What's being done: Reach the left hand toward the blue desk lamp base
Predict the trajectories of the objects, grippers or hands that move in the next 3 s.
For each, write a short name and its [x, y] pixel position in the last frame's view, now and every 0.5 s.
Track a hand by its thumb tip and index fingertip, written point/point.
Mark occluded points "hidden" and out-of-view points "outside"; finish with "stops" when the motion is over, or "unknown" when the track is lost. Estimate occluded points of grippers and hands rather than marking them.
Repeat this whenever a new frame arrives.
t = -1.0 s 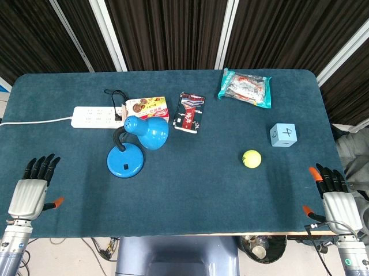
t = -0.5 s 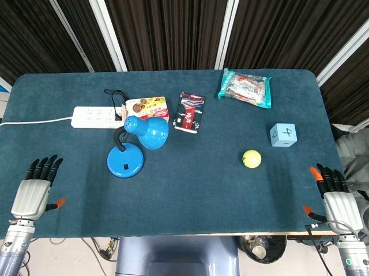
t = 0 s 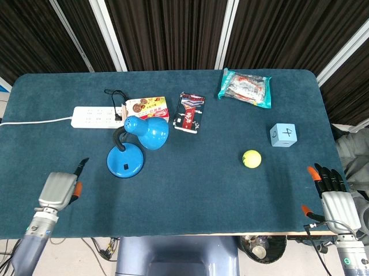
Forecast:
left robot hand: [80, 183]/[88, 158] [114, 191]/[123, 170] [119, 188]/[127, 167] [119, 189]/[127, 167] [118, 191]/[126, 168] [114, 189]/[121, 163] [100, 183]/[103, 145]

